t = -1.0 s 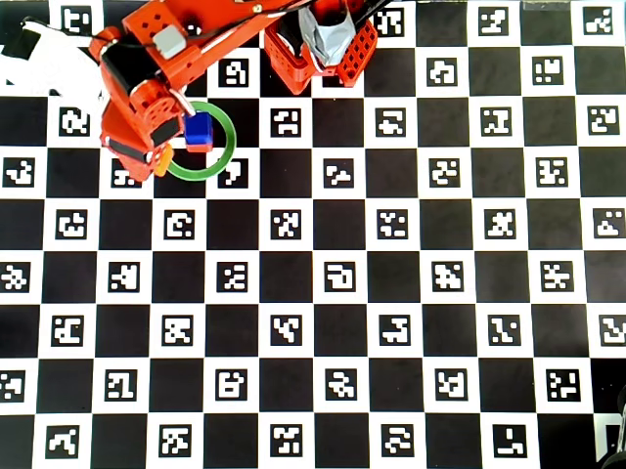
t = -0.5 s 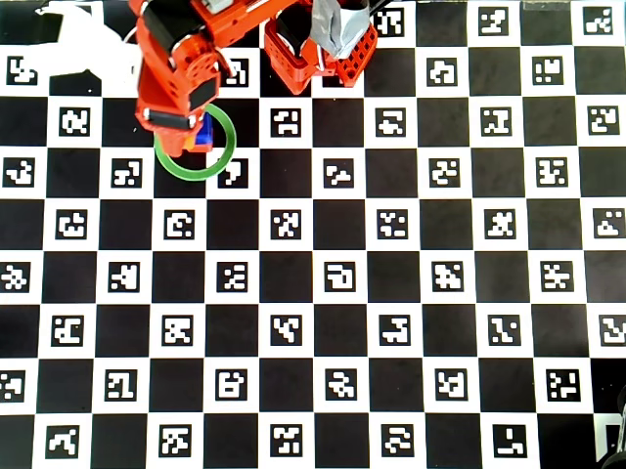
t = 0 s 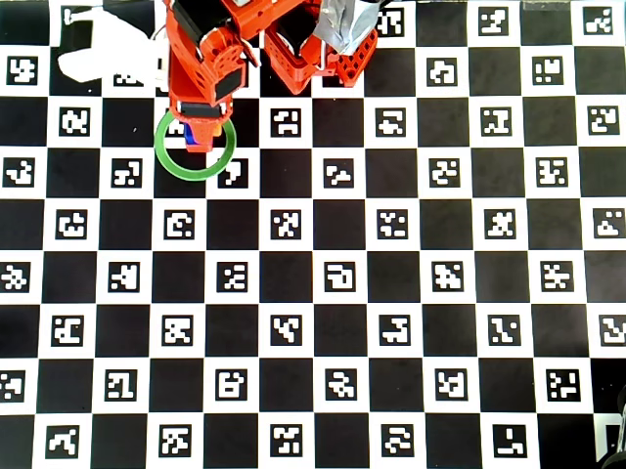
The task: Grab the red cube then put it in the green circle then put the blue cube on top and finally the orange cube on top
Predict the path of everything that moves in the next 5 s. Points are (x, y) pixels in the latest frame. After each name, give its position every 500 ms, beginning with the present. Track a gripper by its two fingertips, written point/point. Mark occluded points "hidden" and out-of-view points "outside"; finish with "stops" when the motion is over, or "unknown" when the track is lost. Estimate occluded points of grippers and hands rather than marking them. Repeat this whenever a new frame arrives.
orange cube: (207, 121) (202, 122) (198, 122) (193, 123) (195, 122) (199, 119) stops
red robot gripper: (203, 142)/(206, 109) (199, 143)/(202, 110) (194, 144)/(197, 111) (189, 145)/(193, 111) (191, 144)/(195, 111) (193, 157)/(198, 109) (191, 180)/(197, 109) (190, 183)/(197, 107) (187, 184)/(198, 106) (226, 172)/(226, 128) (277, 166)/(268, 155)

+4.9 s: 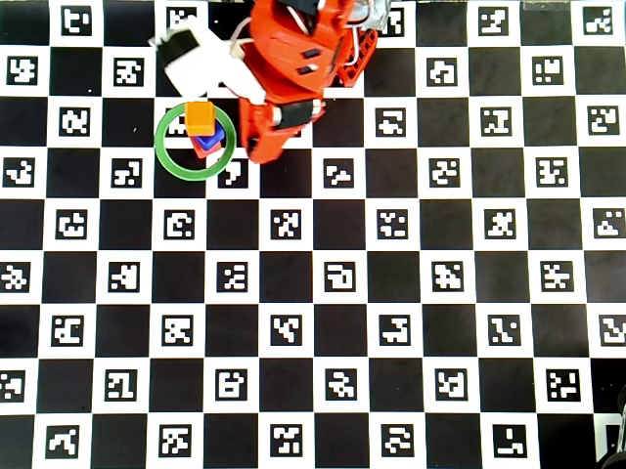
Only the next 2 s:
red robot gripper: (258, 162)/(248, 147) (312, 169)/(306, 164) (328, 168)/(323, 164) (329, 169)/(324, 166) (326, 173)/(320, 169)

